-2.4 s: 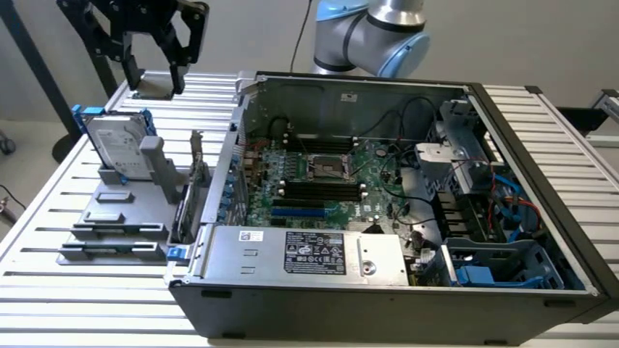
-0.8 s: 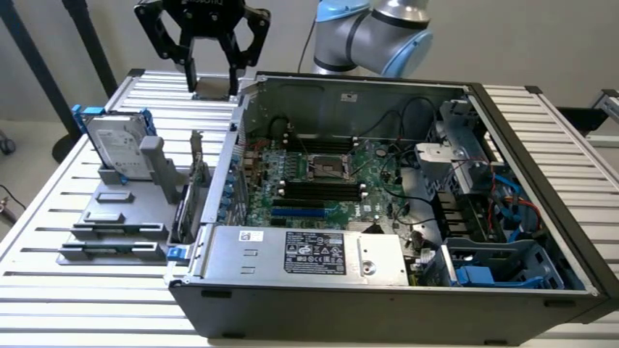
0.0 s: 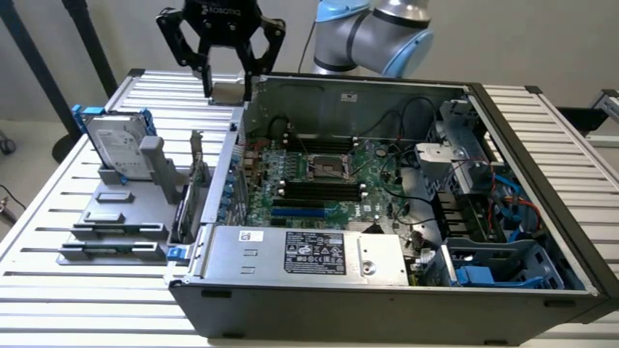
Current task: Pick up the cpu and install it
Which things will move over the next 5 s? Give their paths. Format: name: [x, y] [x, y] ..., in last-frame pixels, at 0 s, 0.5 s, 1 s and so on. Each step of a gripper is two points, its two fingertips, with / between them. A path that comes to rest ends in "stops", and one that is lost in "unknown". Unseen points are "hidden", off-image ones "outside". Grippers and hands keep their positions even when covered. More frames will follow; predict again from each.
square silver CPU: [227, 94] [246, 94] [264, 95] [281, 97] [297, 99] [311, 101] [322, 102] [332, 104] [333, 105] [335, 108] [336, 111]
gripper: [246, 98]/[212, 95] [264, 98]/[231, 95] [281, 100]/[248, 97] [297, 102]/[265, 99] [313, 103]/[281, 101] [329, 105]/[298, 103] [341, 107]/[311, 104] [345, 108]/[316, 105] [347, 109]/[318, 107] [348, 111]/[320, 109] [348, 114]/[321, 112]

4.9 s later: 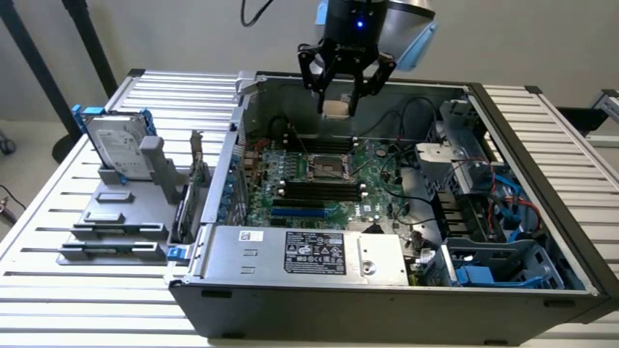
square silver CPU: [336, 110] [336, 113] [336, 115] [336, 117] [337, 118] stops
gripper: [348, 114]/[321, 111] [349, 116]/[322, 114] [350, 120]/[323, 117] [349, 122]/[323, 119] [349, 123]/[323, 121] stops

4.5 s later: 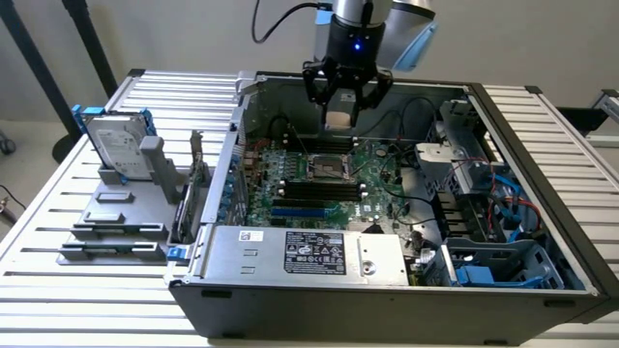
square silver CPU: [338, 121] [338, 123] [337, 126] [337, 130] [336, 132] [335, 135] [335, 138] [334, 140] [334, 142] stops
gripper: [350, 124]/[325, 122] [350, 127]/[325, 123] [349, 130]/[325, 125] [349, 134]/[325, 127] [348, 137]/[325, 129] [347, 140]/[325, 131] [347, 144]/[326, 133] [346, 147]/[326, 135] [345, 150]/[327, 137] stops

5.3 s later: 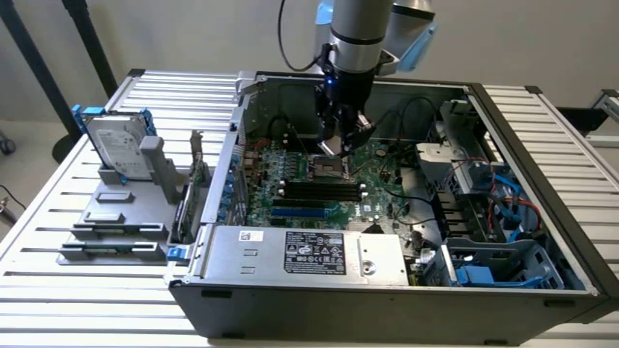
gripper: [343, 155]/[329, 141] [342, 156]/[329, 141] [341, 156]/[330, 141] [339, 157]/[330, 141] [338, 158]/[330, 141] [337, 159]/[330, 142] [334, 162]/[330, 146] [333, 165]/[330, 148] [331, 167]/[329, 150] stops

